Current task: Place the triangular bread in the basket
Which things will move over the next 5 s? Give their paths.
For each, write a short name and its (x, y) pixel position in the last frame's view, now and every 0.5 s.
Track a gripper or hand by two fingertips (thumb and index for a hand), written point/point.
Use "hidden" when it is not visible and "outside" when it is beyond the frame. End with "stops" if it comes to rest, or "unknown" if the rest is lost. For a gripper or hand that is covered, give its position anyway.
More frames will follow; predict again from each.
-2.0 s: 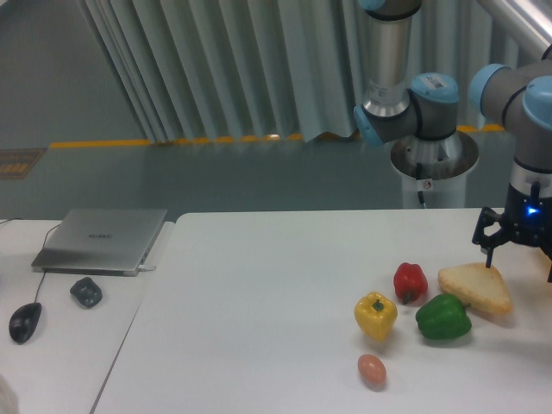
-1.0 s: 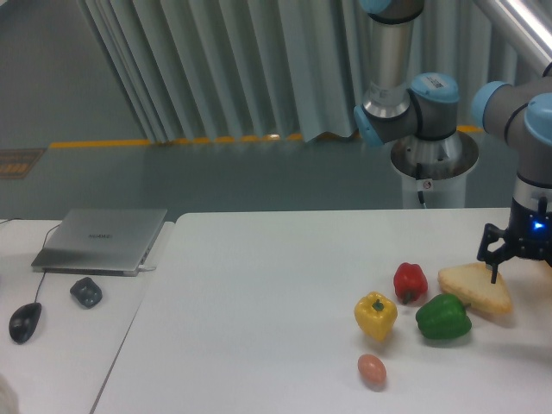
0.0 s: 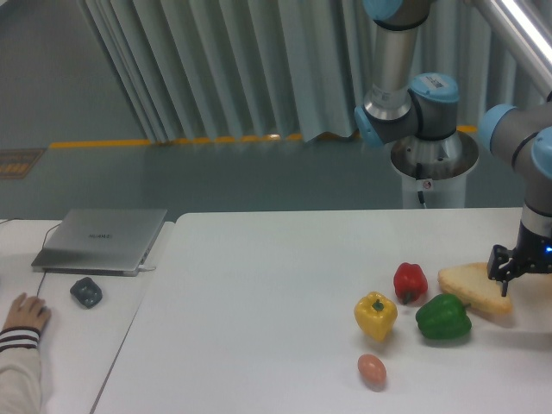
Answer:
green bell pepper: (443, 317) (444, 317) (446, 316) (449, 315) (450, 316) (447, 320) (437, 329) stops
human hand: (12, 309)/(23, 294) (11, 313)/(20, 301) (10, 313)/(18, 300) (9, 315)/(16, 301) (8, 315)/(14, 301) (9, 314)/(19, 300) outside outside outside outside outside
gripper: outside/(507, 291) (519, 312)/(469, 306) (524, 307)/(474, 302) (522, 305)/(473, 300) (518, 304)/(469, 298) (519, 305)/(475, 300) (517, 307)/(479, 303) (533, 302)/(483, 298) (521, 278)/(474, 263) (506, 275)/(471, 247) (516, 271)/(479, 245)

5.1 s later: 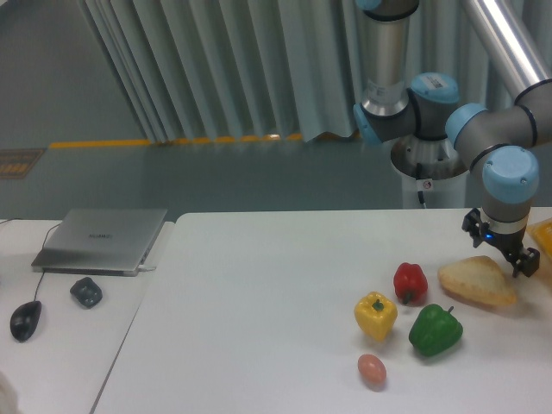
triangular bread: (477, 281) (477, 281) (477, 281) (477, 281) (476, 284) (478, 286) (481, 285) (497, 272) (513, 262) hidden hidden
gripper: (516, 271)/(479, 245) (518, 271)/(480, 247) (520, 281)/(479, 258) (518, 283)/(477, 260) (515, 287)/(474, 265) (507, 286)/(481, 272) (494, 278)/(494, 278) (505, 261)/(505, 261) outside outside outside

